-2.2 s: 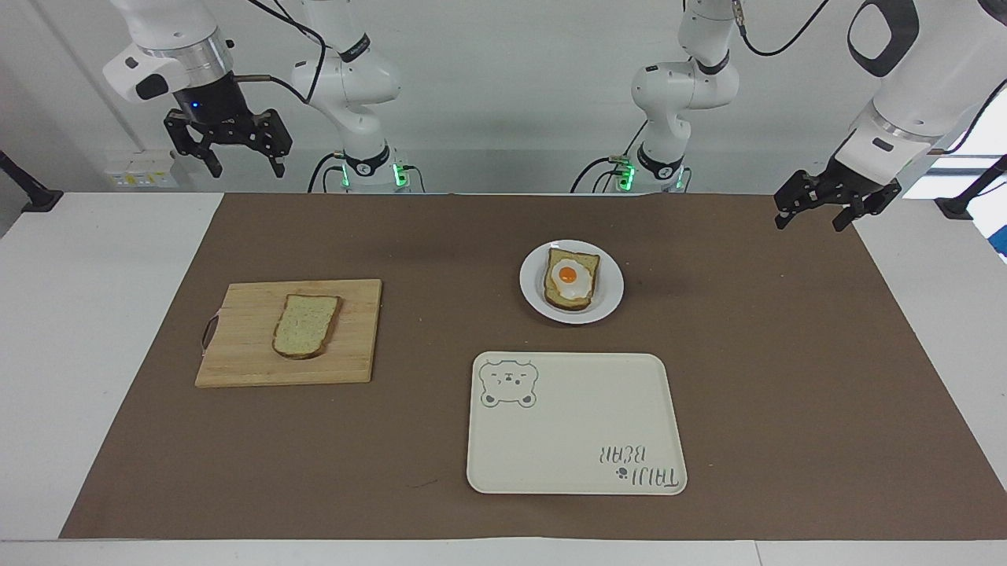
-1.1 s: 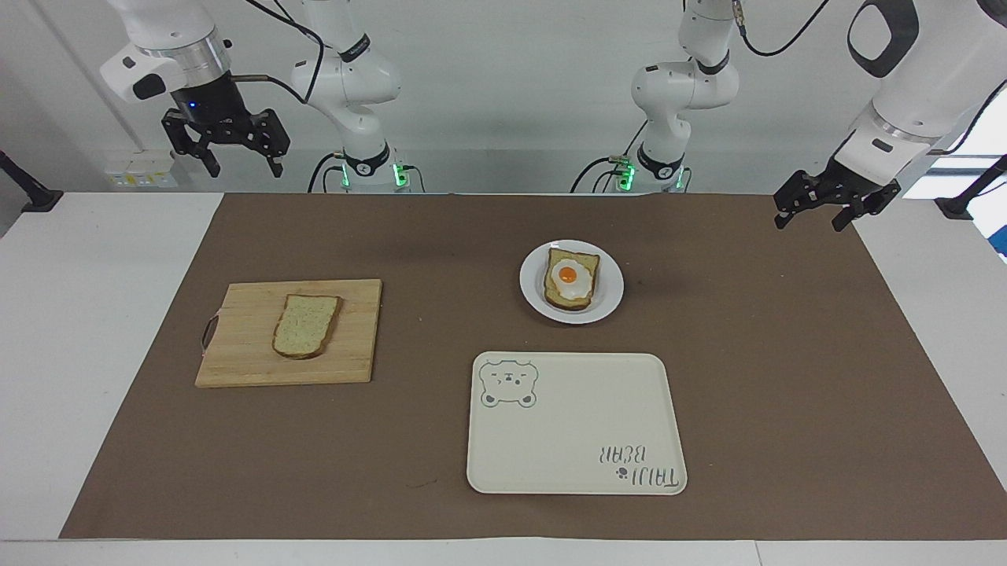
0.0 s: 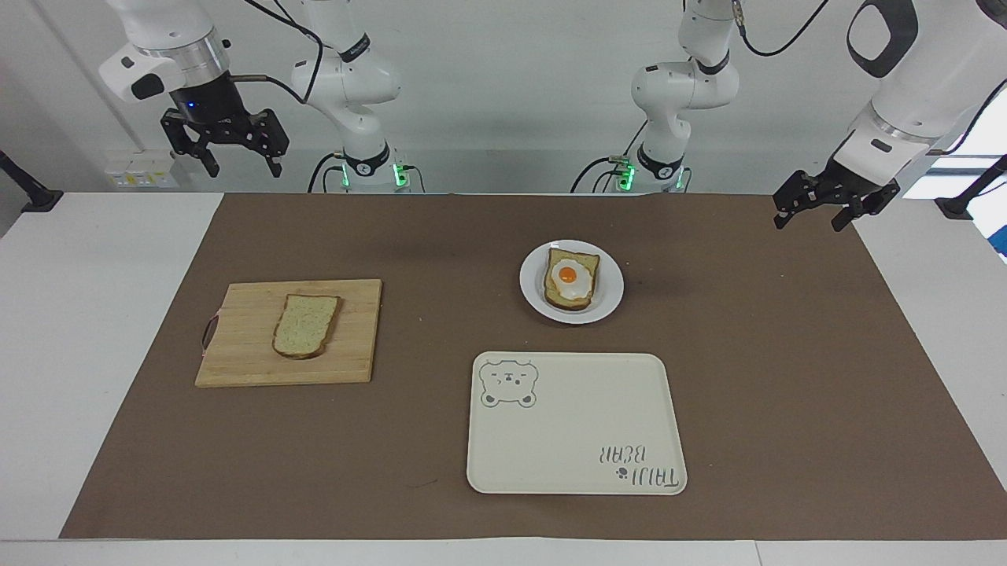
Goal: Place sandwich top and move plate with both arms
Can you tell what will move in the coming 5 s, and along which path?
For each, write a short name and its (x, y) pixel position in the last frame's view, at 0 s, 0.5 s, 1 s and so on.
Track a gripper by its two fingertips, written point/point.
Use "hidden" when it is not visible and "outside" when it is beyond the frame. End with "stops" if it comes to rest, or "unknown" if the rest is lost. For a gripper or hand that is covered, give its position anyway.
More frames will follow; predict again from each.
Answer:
robot's right gripper: (217, 173)/(276, 173) (217, 173)/(276, 173) (217, 173)/(276, 173) (217, 172)/(276, 173) (219, 174)/(277, 175) (227, 188)/(283, 188) (245, 224)/(298, 223) (258, 258)/(308, 255) (257, 292)/(305, 290) (255, 315)/(298, 313) (259, 329)/(300, 327)

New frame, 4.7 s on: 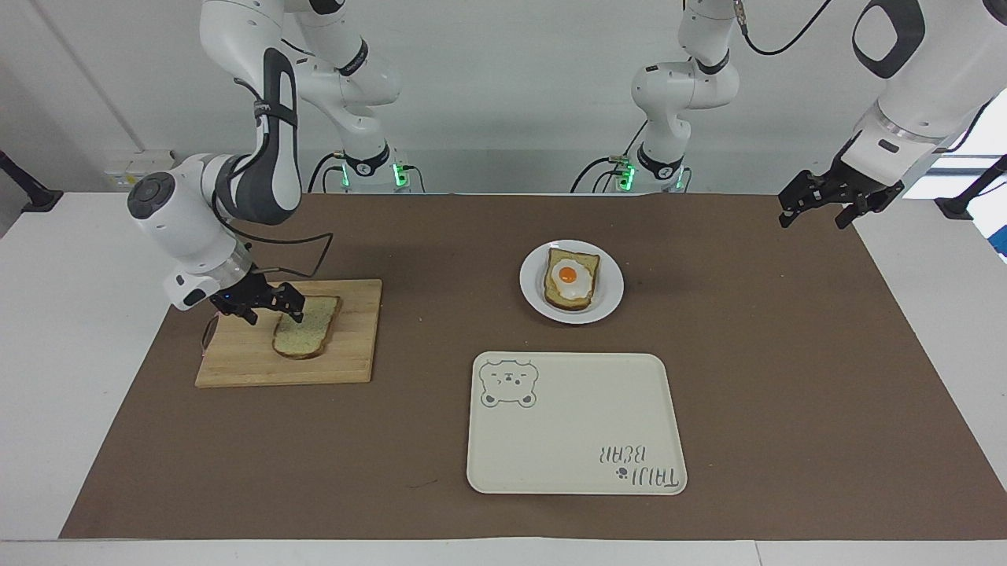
plain bread slice: (307, 325) (307, 325) (307, 325) (307, 325) (308, 326) (313, 325) (317, 313) (328, 301) (374, 292) (428, 281) (484, 270)
robot's right gripper: (256, 321)/(299, 319) (263, 334)/(303, 331) (266, 336)/(303, 332) (272, 336)/(304, 334) (280, 337)/(292, 336) (285, 335)/(288, 335) (286, 318)/(289, 318) (299, 307)/(302, 307) (343, 300)/(345, 300) (402, 288)/(405, 288) (458, 277)/(460, 277)

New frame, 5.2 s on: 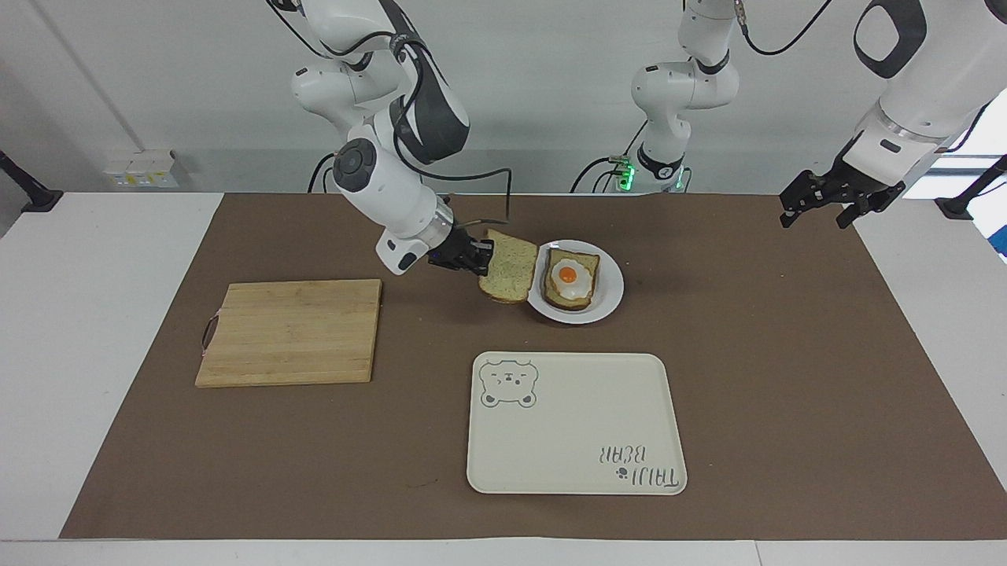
plain bread slice: (508, 267) (544, 256) (568, 257) (577, 265) stops
robot's left gripper: (788, 222)/(840, 223) (788, 222)/(840, 223) (788, 222)/(840, 223) (788, 222)/(840, 223) (786, 222)/(838, 223) (785, 222)/(837, 223) (763, 242)/(811, 246) (735, 255)/(777, 263) (687, 266)/(718, 283) (646, 270)/(667, 291) (622, 270)/(639, 293)
robot's right gripper: (482, 272)/(485, 272) (518, 262)/(521, 262) (548, 258)/(551, 257) (554, 272)/(556, 271) (559, 275)/(561, 274) (536, 286)/(563, 278) (481, 306)/(522, 295) (398, 300)/(445, 292) (346, 281)/(397, 276) (286, 255)/(339, 255) (255, 208)/(310, 210)

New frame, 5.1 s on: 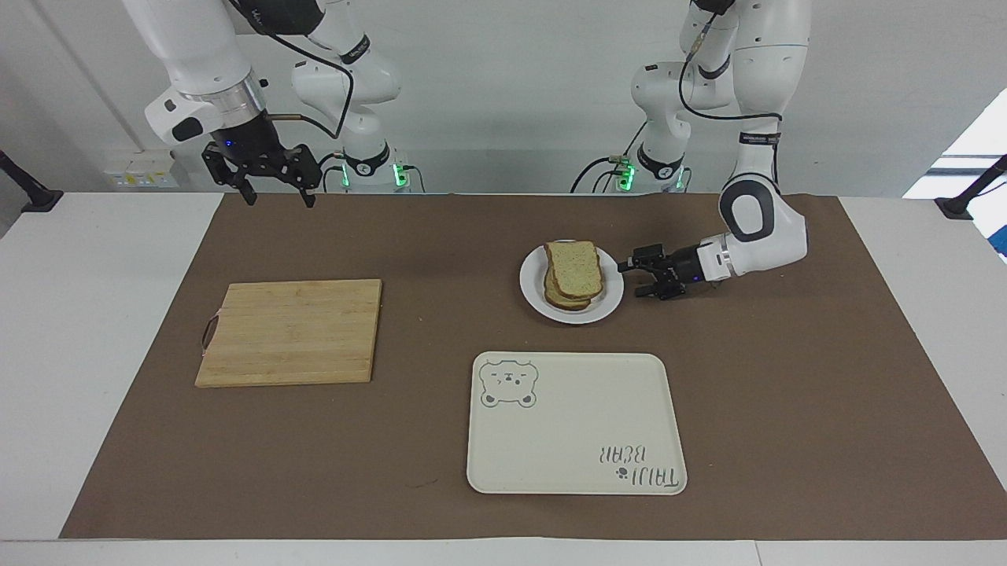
plain bread slice: (574, 269) (574, 265) (572, 258) (575, 265) (583, 293) (583, 339) (577, 366) (573, 375) stops
white round plate: (571, 281) (571, 280) (570, 278) (576, 286) (586, 317) (588, 367) (580, 396) (578, 403) stops
toast with fried egg: (571, 278) (570, 277) (567, 276) (572, 283) (580, 314) (580, 364) (574, 391) (571, 397) stops
robot's left gripper: (620, 271)/(636, 293) (611, 271)/(620, 286) (605, 273)/(606, 274) (613, 276)/(614, 278) (628, 303)/(629, 304) (628, 351)/(628, 351) (624, 373)/(625, 374) (617, 384)/(618, 385) (617, 375)/(623, 381) (655, 340)/(676, 354) (696, 317)/(731, 326)
robot's right gripper: (255, 202)/(309, 204) (211, 194)/(264, 198) (196, 188)/(251, 192) (192, 180)/(251, 179) stops

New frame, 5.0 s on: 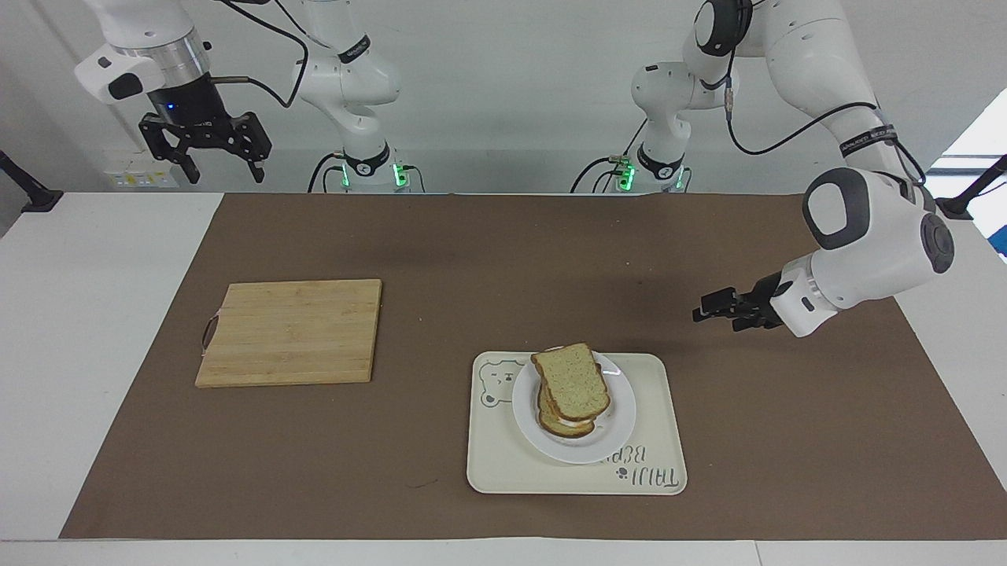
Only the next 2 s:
robot's left gripper: (698, 317)/(734, 325) (752, 302)/(799, 304) (784, 256)/(837, 254) (782, 207)/(837, 207) (781, 204)/(836, 203)

